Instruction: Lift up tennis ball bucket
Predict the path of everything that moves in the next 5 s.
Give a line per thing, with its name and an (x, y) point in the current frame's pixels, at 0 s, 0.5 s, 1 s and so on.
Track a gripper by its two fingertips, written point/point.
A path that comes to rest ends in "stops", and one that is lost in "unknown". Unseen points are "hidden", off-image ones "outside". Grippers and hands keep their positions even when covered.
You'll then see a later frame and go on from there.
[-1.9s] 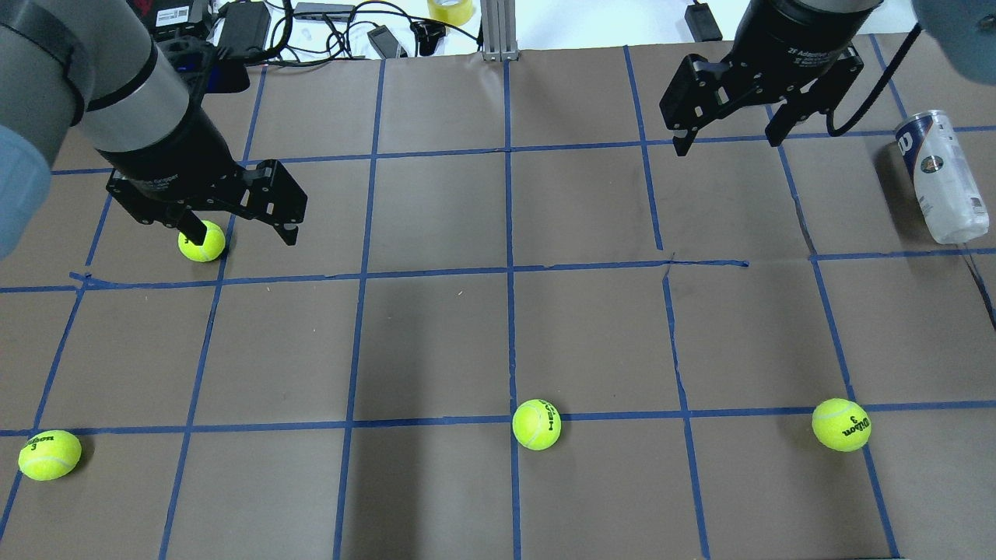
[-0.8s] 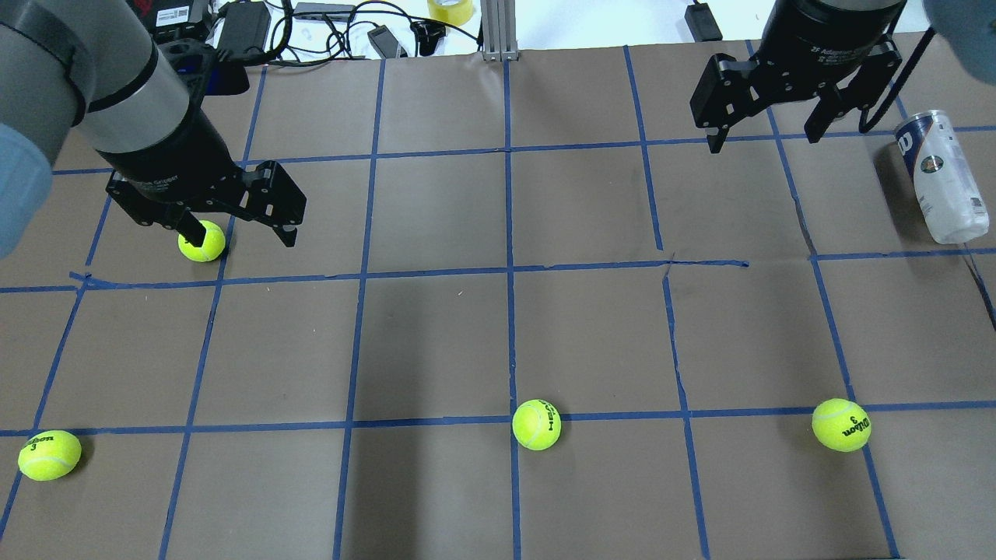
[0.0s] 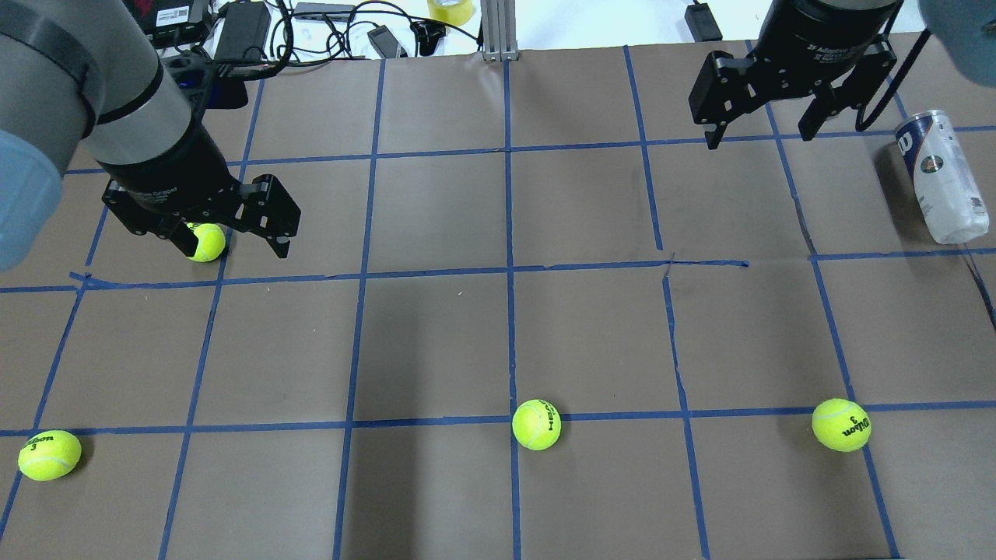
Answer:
robot's right gripper: (713, 141)/(799, 133) (716, 137)/(802, 131) (717, 137)/(805, 135) (746, 110)/(836, 110) (837, 70)/(926, 77) (902, 48)/(982, 51) (895, 51)/(962, 50) (892, 71)/(954, 70) (902, 102)/(960, 98) (904, 127)/(959, 124) (899, 132)/(952, 131)

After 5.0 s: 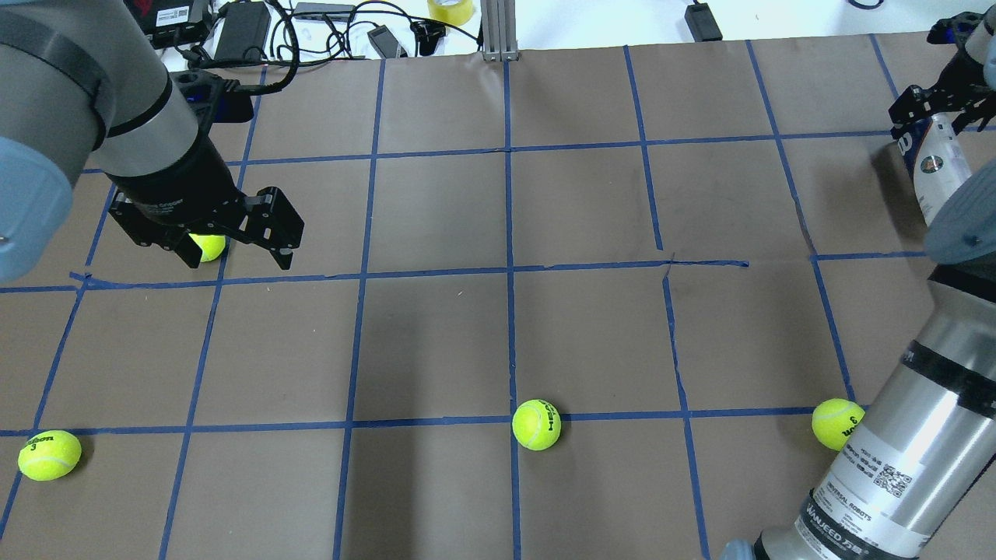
white and blue tennis ball can: (942, 176) (944, 166) (936, 135) (865, 104) (733, 114) (607, 145) (545, 174) (476, 206) stops
robot's left gripper: (201, 261)/(284, 262) (196, 255)/(280, 255) (188, 251)/(272, 250) (152, 235)/(235, 239) (63, 234)/(150, 226) (29, 242)/(117, 229) (29, 248)/(116, 234) (28, 249)/(115, 235) (30, 249)/(116, 235) (29, 249)/(116, 234) (40, 247)/(124, 233)
robot's right gripper: (899, 132)/(952, 131) (904, 122)/(949, 120) (891, 85)/(938, 81) (802, 59)/(845, 47) (656, 77)/(691, 54) (530, 135)/(555, 102) (441, 194)/(453, 154) (414, 225)/(416, 183) (420, 231)/(417, 190) (426, 238)/(423, 193) (438, 217)/(438, 167)

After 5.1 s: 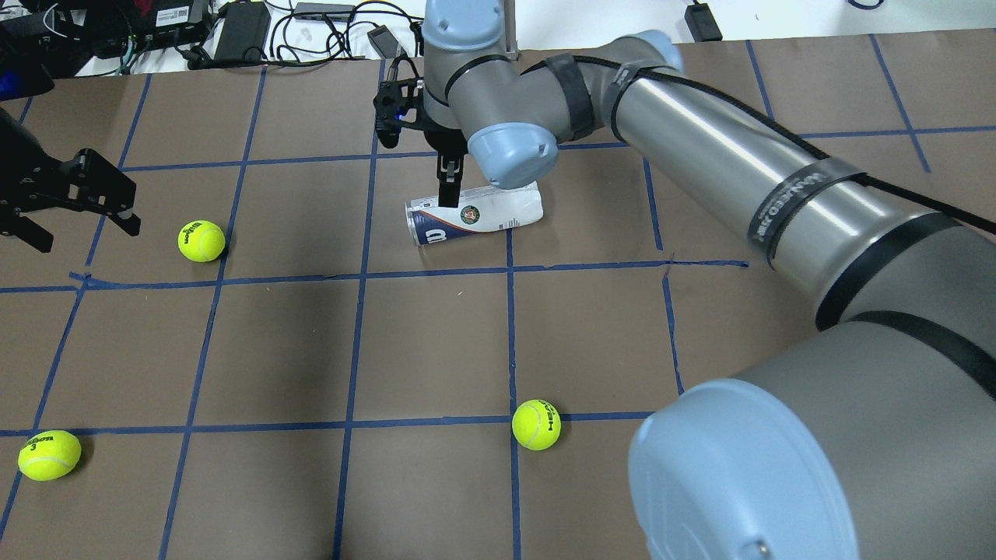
white and blue tennis ball can: (475, 212) (475, 212) (475, 212) (475, 212) (475, 212) (475, 212) (479, 211) (482, 201) (466, 173) (436, 146) (384, 160)
robot's left gripper: (52, 244)/(134, 229) (156, 219)/(216, 193) (261, 197)/(305, 171) (319, 199)/(355, 176) (362, 211)/(395, 190) (397, 224)/(426, 201) (418, 230)/(443, 206) (448, 216)/(459, 203) (452, 139)/(454, 136) (440, 112)/(442, 109) (381, 145)/(385, 145)
robot's right gripper: (449, 202)/(452, 152) (535, 147)/(548, 95) (658, 106)/(682, 56) (737, 93)/(777, 48) (748, 93)/(814, 54) (716, 109)/(799, 84) (714, 138)/(806, 126) (714, 142)/(806, 134) (712, 141)/(805, 134) stops

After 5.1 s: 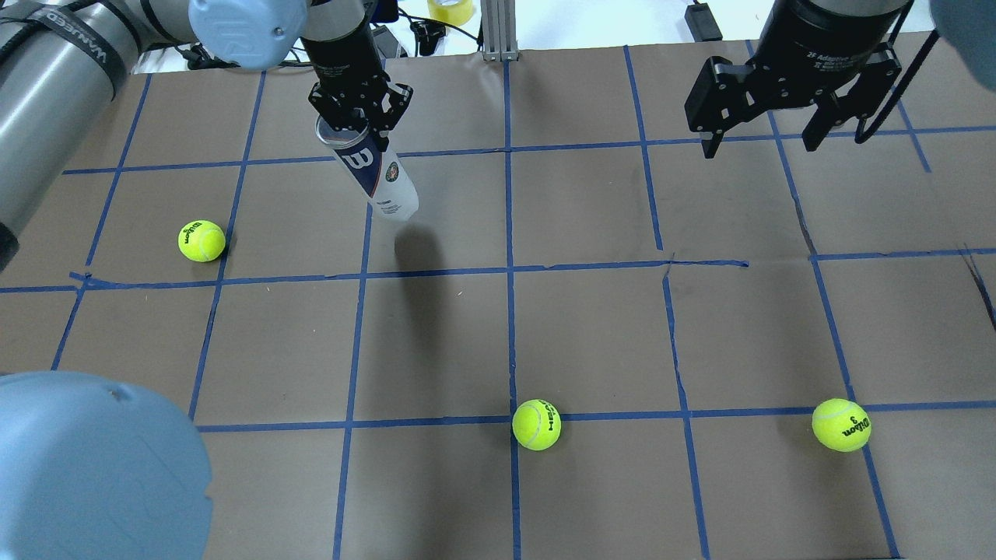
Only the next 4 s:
white and blue tennis ball can: (369, 166) (385, 166) (399, 167) (409, 170) stops
robot's left gripper: (377, 148)/(381, 148) (390, 147)/(394, 148) (406, 154)/(410, 155) (402, 158)/(433, 164) (384, 131)/(446, 140) (336, 116)/(409, 121) (237, 133)/(313, 132) (192, 170)/(271, 166) (186, 177)/(265, 172)
robot's right gripper: (710, 150)/(802, 144) (710, 151)/(802, 145) (710, 153)/(802, 146) (709, 156)/(801, 150) (709, 156)/(801, 150) (709, 157)/(800, 150) (708, 154)/(796, 147) (696, 149)/(781, 144) (692, 151)/(778, 145)

